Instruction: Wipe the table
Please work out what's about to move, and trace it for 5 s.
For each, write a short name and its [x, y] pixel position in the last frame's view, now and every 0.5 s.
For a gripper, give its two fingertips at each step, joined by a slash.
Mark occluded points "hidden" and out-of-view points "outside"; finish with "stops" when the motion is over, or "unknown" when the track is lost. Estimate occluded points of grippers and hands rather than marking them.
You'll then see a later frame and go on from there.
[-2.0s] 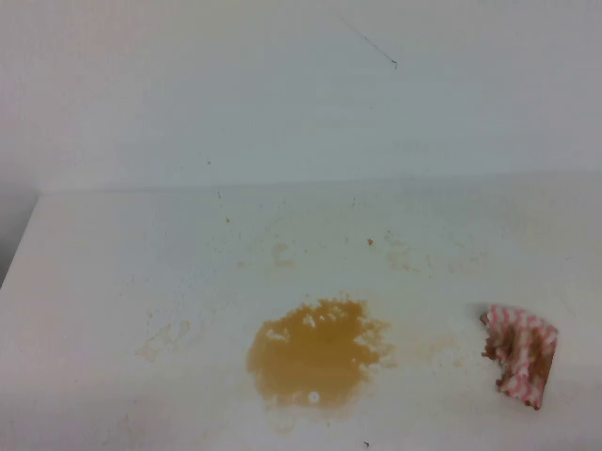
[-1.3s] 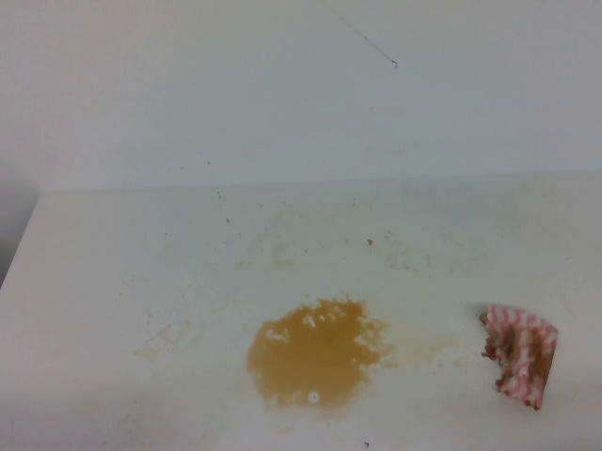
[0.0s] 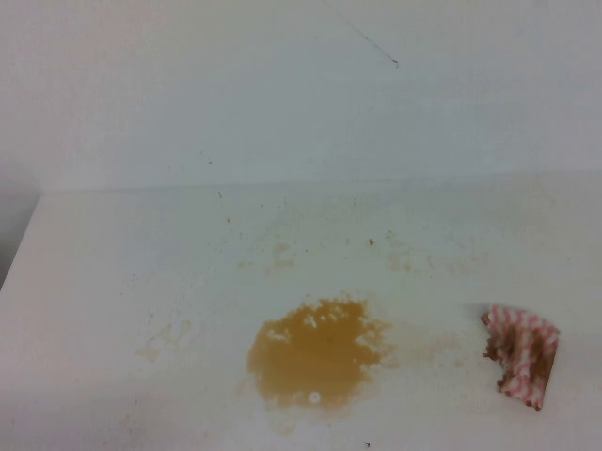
pink and white striped cloth: [520, 353] [520, 353] [520, 353] [520, 353] [490, 352] [349, 337] [301, 342] [267, 345] [287, 356] [300, 350] [293, 370]
black robot gripper: outside outside outside [498, 325]/[510, 355] [474, 332]/[489, 361] [334, 325]/[348, 349] [277, 329]/[299, 352] [243, 340]/[266, 358] [262, 345]/[288, 366] [278, 334]/[305, 358] [273, 356]/[298, 380]

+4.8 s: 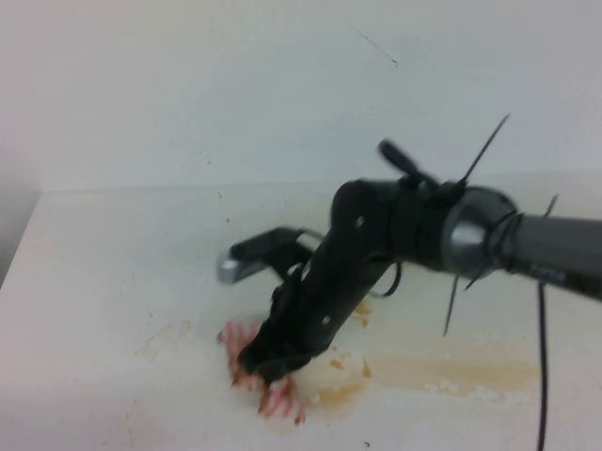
pink and white striped cloth: [261, 368] [341, 374] [432, 368] [417, 288] [324, 309] [361, 294] [426, 276] [432, 326] stops
black robot gripper: [241, 359]/[266, 379] [321, 353]/[347, 382] [412, 339]/[440, 375] [417, 273]/[425, 299] [319, 299]/[329, 321] [343, 289]/[365, 305] [395, 274]/[431, 286] [415, 269]/[449, 283] [514, 231]/[549, 270] outside outside

